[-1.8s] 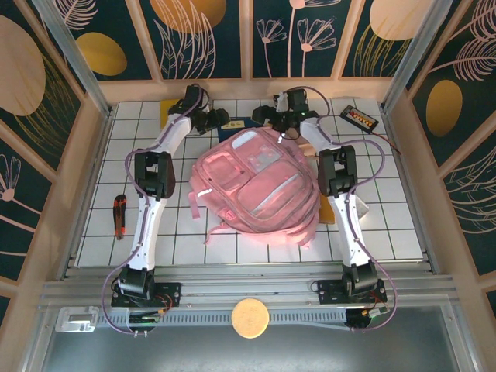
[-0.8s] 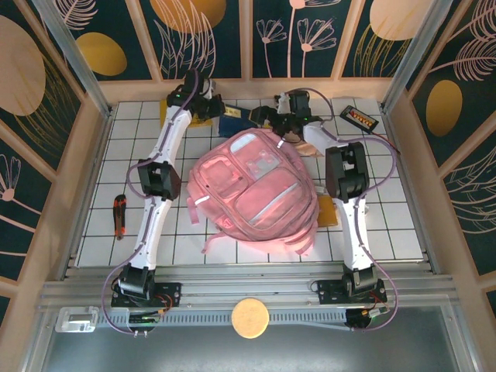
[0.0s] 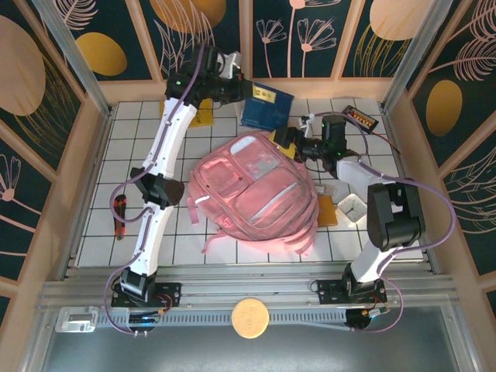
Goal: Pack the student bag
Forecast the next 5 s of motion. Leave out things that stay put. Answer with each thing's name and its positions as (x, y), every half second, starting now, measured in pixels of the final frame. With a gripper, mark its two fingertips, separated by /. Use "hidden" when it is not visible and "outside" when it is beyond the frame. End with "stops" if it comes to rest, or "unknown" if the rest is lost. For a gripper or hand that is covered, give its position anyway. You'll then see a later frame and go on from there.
pink backpack: (253, 190) (253, 190) (253, 190) (253, 190) (253, 190) (253, 190) (253, 190) (253, 190) (253, 190) (250, 185) (255, 180)
dark blue book: (266, 107) (270, 110) (269, 108) (272, 112) (283, 117) (300, 124) (337, 136) (347, 142) (347, 144) (345, 148) (330, 157)
robot's left gripper: (252, 92)/(252, 92) (262, 98)/(263, 98) (262, 96)/(262, 96) (270, 100)/(270, 100) (270, 103)/(270, 103) (240, 110)/(266, 111) (264, 159)/(289, 172) (277, 184)/(299, 203) (279, 194)/(297, 211) (283, 196)/(283, 196) (265, 134)/(265, 134)
robot's right gripper: (269, 138)/(279, 148) (283, 127)/(287, 136) (285, 118)/(287, 129) (284, 119)/(286, 128) (287, 119)/(287, 120) (329, 123)/(330, 123) (361, 138)/(361, 138) (361, 142)/(362, 143) (364, 145)/(364, 145) (362, 147)/(362, 147) (351, 161)/(351, 161)

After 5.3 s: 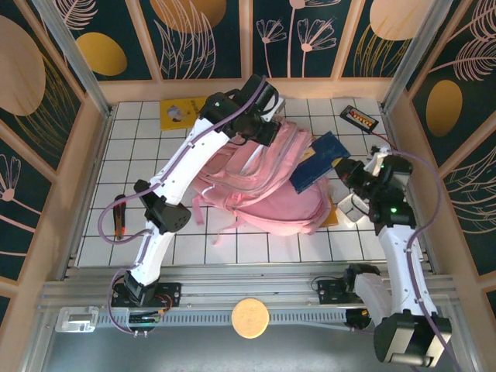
dark blue book: (319, 162) (281, 184) hidden hidden hidden hidden hidden hidden hidden hidden hidden
robot's left gripper: (270, 135)/(270, 135) (272, 130)/(276, 132) (223, 132)/(251, 140) (147, 130)/(170, 120) (157, 122)/(174, 113) (160, 126)/(172, 119) (162, 126)/(162, 126) (152, 127)/(162, 122) (158, 129)/(166, 125) (162, 125)/(162, 124) (167, 121)/(167, 121)
robot's right gripper: (335, 162)/(335, 162) (290, 170)/(299, 178) (334, 147)/(352, 163) (300, 148)/(317, 160) (292, 140)/(307, 151) (289, 143)/(303, 154) (289, 140)/(302, 152) (280, 142)/(293, 153) (279, 140)/(292, 151) (278, 136)/(292, 147) (260, 126)/(274, 136)

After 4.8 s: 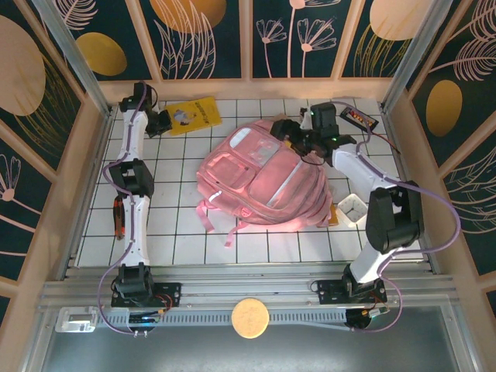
yellow book: (193, 115) (193, 115) (193, 115) (193, 115) (194, 116) (197, 119) (199, 122) (199, 122) (199, 122) (200, 122) (205, 124)
robot's left gripper: (168, 130)/(168, 130) (160, 106)/(166, 103) (159, 129)/(172, 122) (163, 130)/(173, 123) (173, 123)/(173, 123) (176, 128)/(176, 128) (163, 117)/(163, 117) (160, 104)/(173, 99) (161, 127)/(176, 118) (166, 121)/(178, 113) (174, 119)/(174, 119)
robot's right gripper: (271, 132)/(285, 142) (244, 125)/(258, 134) (237, 137)/(251, 145) (243, 139)/(257, 148) (252, 142)/(265, 151) (256, 138)/(268, 147) (251, 128)/(263, 137) (237, 130)/(248, 139) (239, 141)/(251, 151) stops

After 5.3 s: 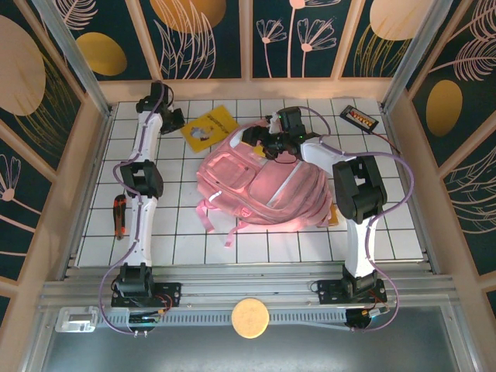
pink backpack: (263, 174) (263, 174) (262, 175) (260, 176) (260, 176) (260, 176) (260, 176) (260, 176) (260, 176) (230, 173) (238, 168)
yellow book: (209, 129) (199, 134) (195, 131) (195, 127) (211, 121) (226, 115) (297, 91) (377, 139) (367, 147) (349, 147) (311, 149)
robot's left gripper: (179, 127)/(179, 127) (173, 118)/(173, 118) (177, 110)/(177, 110) (178, 106)/(178, 106) (179, 105)/(179, 105) (151, 102)/(177, 93) (196, 105)/(224, 104) (281, 161)/(307, 171) (281, 178)/(302, 190) (277, 183)/(277, 183) (245, 142)/(245, 142)
robot's right gripper: (241, 141)/(253, 150) (233, 133)/(246, 142) (208, 140)/(215, 156) (189, 136)/(190, 156) (191, 135)/(190, 139) (210, 131)/(211, 133) (288, 112)/(290, 113) (362, 155)/(365, 157) (355, 164)/(357, 165) (348, 162)/(351, 164) (303, 169)/(304, 170)

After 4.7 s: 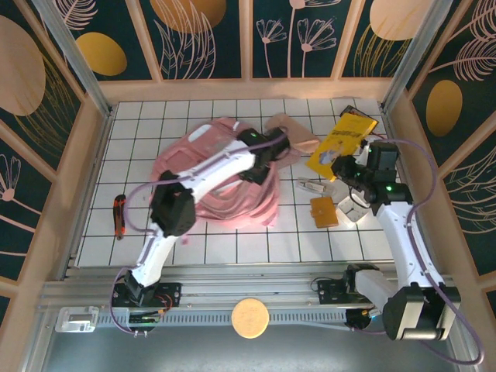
pink backpack: (218, 171) (252, 167) (244, 168) (236, 170) (229, 172) (222, 170) (222, 170) (221, 170) (221, 168) (222, 160) (222, 153)
yellow book: (342, 146) (290, 150) hidden hidden hidden hidden hidden hidden hidden hidden hidden
beige pencil pouch: (295, 135) (295, 135) (295, 135) (295, 135) (295, 135) (295, 135) (295, 135) (295, 135) (295, 133) (294, 127) (293, 121)
robot's left gripper: (247, 176)/(247, 176) (252, 131)/(252, 131) (255, 135)/(255, 135) (231, 141)/(258, 148) (223, 153)/(250, 159) (214, 169)/(236, 159) (178, 209)/(193, 190) (176, 216)/(181, 202) (184, 201)/(184, 201) (182, 189)/(182, 189) (193, 181)/(193, 181)
robot's right gripper: (334, 164)/(336, 165) (288, 168)/(290, 169) (261, 185)/(263, 188) (297, 160)/(314, 171) (283, 189)/(304, 200) (268, 191)/(288, 201) (260, 189)/(281, 199) (261, 187)/(281, 197) (266, 181)/(288, 190) (277, 160)/(296, 172) (273, 180)/(280, 186)

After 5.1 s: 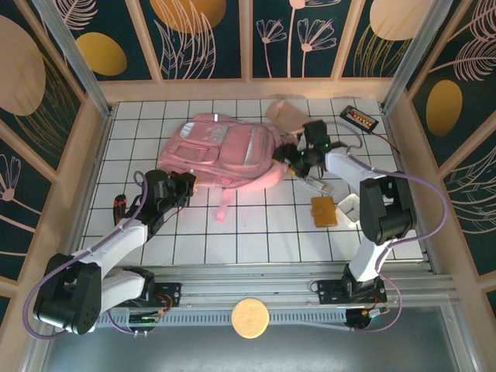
pink backpack: (222, 151) (235, 143) (239, 143) (239, 143) (238, 144) (233, 145) (229, 146) (223, 148) (215, 151) (210, 154) (205, 157)
robot's left gripper: (196, 178)/(196, 177) (210, 161)/(210, 161) (215, 159)/(215, 159) (215, 159)/(215, 159) (216, 159)/(216, 159) (205, 162)/(205, 162) (200, 163)/(200, 162) (183, 181)/(191, 160) (212, 197)/(216, 180) (209, 192)/(209, 192) (202, 196)/(202, 196)
robot's right gripper: (273, 160)/(286, 169) (243, 181)/(265, 186) (233, 177)/(248, 181) (231, 174)/(243, 177) (238, 172)/(241, 173) (258, 177)/(259, 177) (285, 176)/(286, 176) (244, 198)/(245, 198) (224, 200)/(225, 200) (239, 197)/(240, 197) (265, 177)/(266, 177)

